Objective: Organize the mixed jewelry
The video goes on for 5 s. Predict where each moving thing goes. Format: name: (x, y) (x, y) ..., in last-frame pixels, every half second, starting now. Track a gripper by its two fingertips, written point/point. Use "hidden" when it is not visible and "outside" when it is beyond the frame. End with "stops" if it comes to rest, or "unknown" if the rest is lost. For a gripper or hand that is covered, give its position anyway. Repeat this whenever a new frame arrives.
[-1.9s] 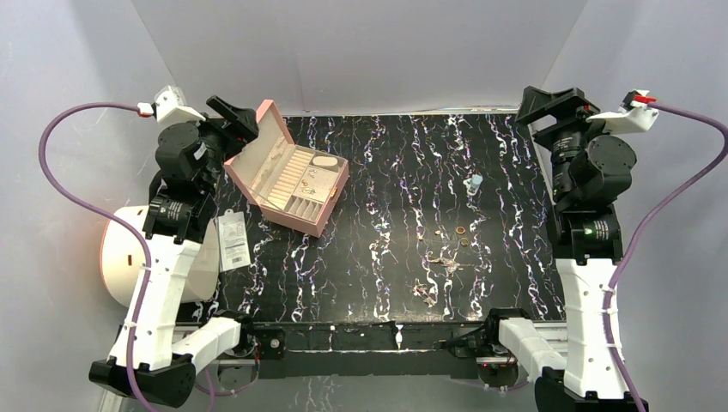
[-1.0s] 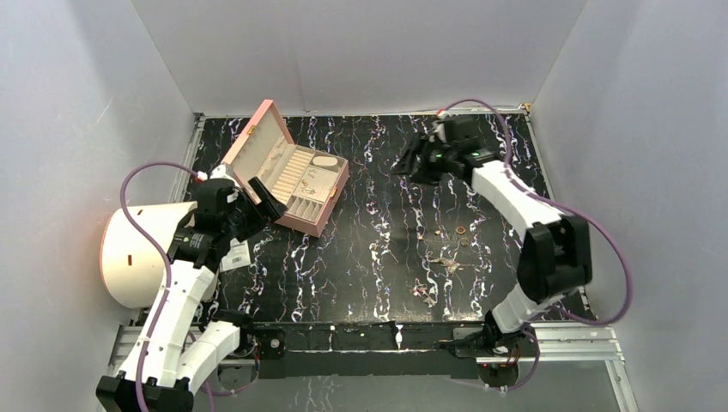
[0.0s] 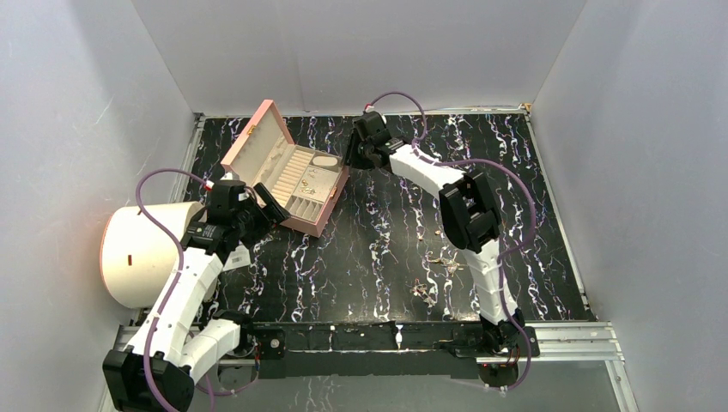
pink jewelry box: (287, 171) (288, 171) (316, 182) (322, 188) (324, 182) stops
robot's left gripper: (267, 231)/(288, 214) (265, 231)/(287, 213) (277, 228)/(297, 210) (285, 225)/(306, 209) (289, 204)/(309, 191) (276, 191)/(299, 179) (263, 204)/(288, 192) (274, 219)/(297, 208) (283, 220)/(305, 208) (281, 221)/(303, 207) (292, 222)/(312, 208)
robot's right gripper: (343, 162)/(352, 165) (350, 167)/(353, 168) (377, 195)/(379, 196) (381, 205)/(384, 207) (375, 209)/(377, 210) (377, 196)/(384, 198) (448, 188)/(469, 198) (469, 230)/(479, 234) (464, 230)/(471, 233) (465, 231)/(469, 232) (464, 232)/(464, 232)

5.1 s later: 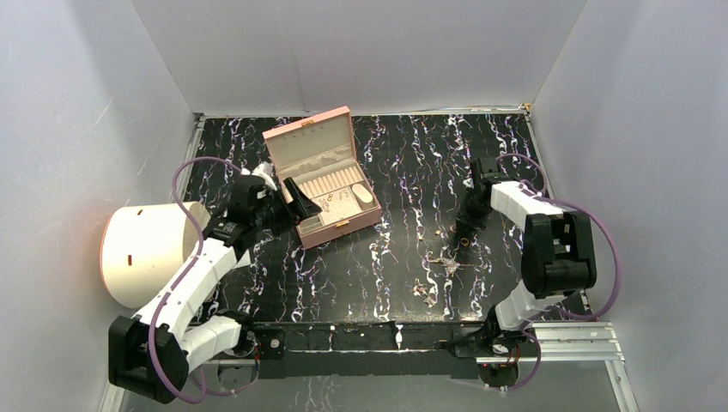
larger gold ring: (456, 226) (414, 217) (391, 194) (384, 192) (384, 192) (384, 191) (387, 188) (391, 184) (396, 179) (403, 172) (406, 169)
robot's left gripper: (301, 221)/(321, 209) (337, 206)/(357, 197) (371, 199)/(387, 195) (383, 190)/(391, 188) (384, 190)/(389, 189) (386, 189)/(388, 188) (388, 187)/(389, 187) (387, 185)/(388, 185) (397, 178)/(398, 177) (405, 167)/(405, 166) (405, 166)/(405, 165)
robot's right gripper: (459, 230)/(459, 230) (416, 215)/(416, 215) (392, 193)/(392, 193) (390, 190)/(390, 190) (389, 190)/(389, 190) (389, 190)/(389, 190) (392, 187)/(400, 191) (409, 164)/(417, 175) (407, 158)/(409, 170) (407, 157)/(407, 163) (407, 161)/(407, 163)

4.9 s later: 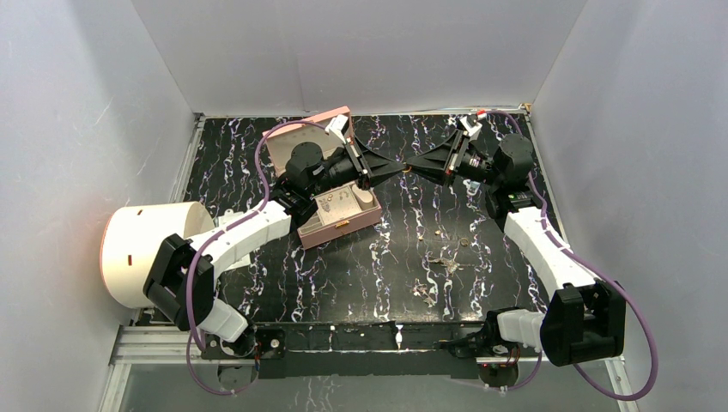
larger gold ring: (406, 168) (404, 170) (398, 173) (362, 178) hidden hidden hidden hidden hidden hidden hidden
robot's left gripper: (405, 167)/(405, 165) (405, 167)/(405, 165) (377, 181)/(391, 168) (318, 178)/(345, 168) (279, 188)/(310, 178) (275, 183)/(307, 174) stops
robot's right gripper: (407, 160)/(407, 164) (407, 162)/(407, 163) (405, 166)/(405, 166) (363, 175)/(364, 175) (356, 165)/(356, 165) (350, 162)/(350, 162) (351, 172)/(351, 172) stops

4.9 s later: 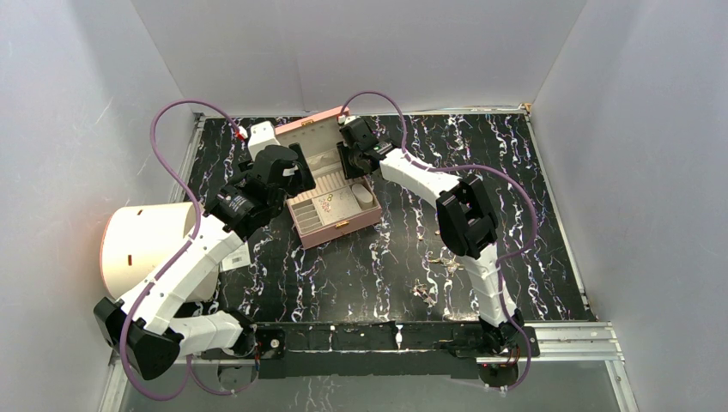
robot's left gripper: (274, 182)/(305, 172) (274, 183)/(305, 173) (274, 183)/(306, 173) (275, 185)/(306, 175) (274, 185)/(305, 175) (275, 186)/(306, 176) (275, 186)/(306, 177) (275, 186)/(306, 177) (275, 186)/(306, 176) (278, 186)/(308, 176) (303, 181)/(331, 175)
robot's right gripper: (347, 174)/(354, 172) (350, 173)/(354, 172) (352, 172)/(353, 172) (352, 173)/(353, 173) (351, 173)/(354, 172) (350, 173)/(355, 171) (352, 172)/(353, 172) (352, 172)/(352, 172) (347, 173)/(355, 171) (351, 168)/(359, 167) (395, 197)/(409, 199)

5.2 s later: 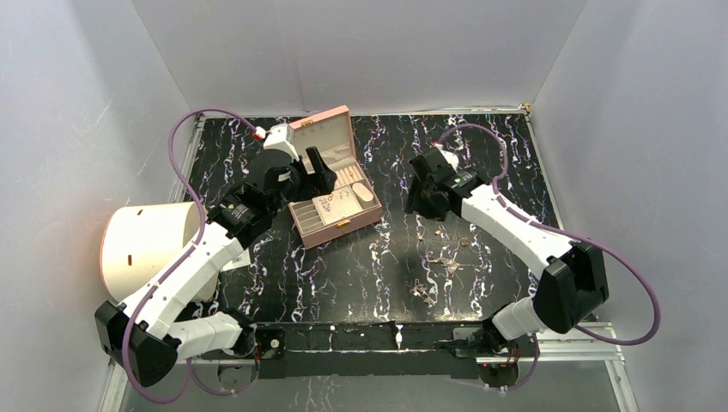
smaller gold ring: (464, 241) (464, 241) (464, 241) (464, 241) (457, 239) (448, 235) (438, 231) (379, 207) (356, 197) stops
robot's left gripper: (307, 180)/(335, 174) (311, 184)/(339, 178) (309, 184)/(337, 177) (307, 184)/(335, 178) (306, 185)/(335, 178) (306, 185)/(335, 178) (321, 185)/(345, 179) (335, 197)/(354, 194) (344, 193)/(356, 190) stops
robot's right gripper: (410, 210)/(426, 215) (467, 242)/(474, 249) (468, 238)/(473, 243) (467, 239)/(470, 242) (468, 243)/(470, 246) (468, 246)/(468, 246) (446, 228)/(446, 228) (377, 200)/(377, 200) (358, 196)/(358, 196) stops

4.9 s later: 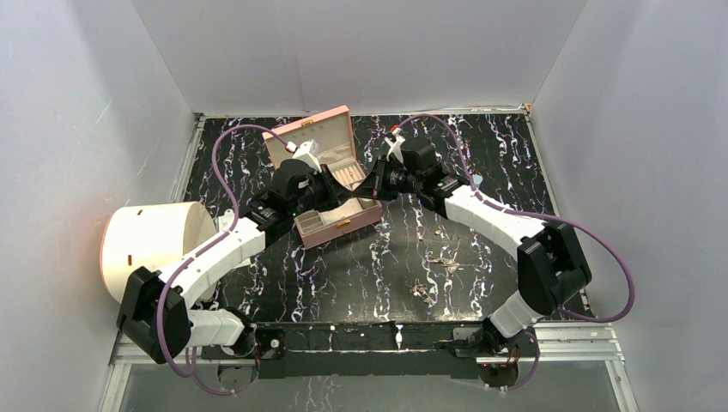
smaller gold ring: (351, 195) (353, 195) (356, 166) (367, 151) (371, 144) (371, 145) (371, 147) (371, 149) (370, 151) (369, 153) (355, 157)
robot's left gripper: (350, 193)/(352, 193) (349, 194)/(351, 193) (350, 176)/(352, 175) (367, 150)/(368, 149) (369, 146)/(369, 145) (369, 148)/(369, 148) (369, 149)/(369, 149) (369, 151)/(369, 150) (369, 152)/(369, 151) (360, 162)/(366, 157) (313, 163)/(332, 154)
robot's right gripper: (354, 193)/(354, 193) (354, 192)/(358, 194) (366, 172)/(376, 180) (369, 147)/(373, 156) (373, 144)/(373, 149) (376, 142)/(376, 146) (374, 145)/(374, 149) (373, 147)/(373, 148) (373, 148)/(373, 149) (373, 151)/(374, 152) (361, 147)/(362, 147)

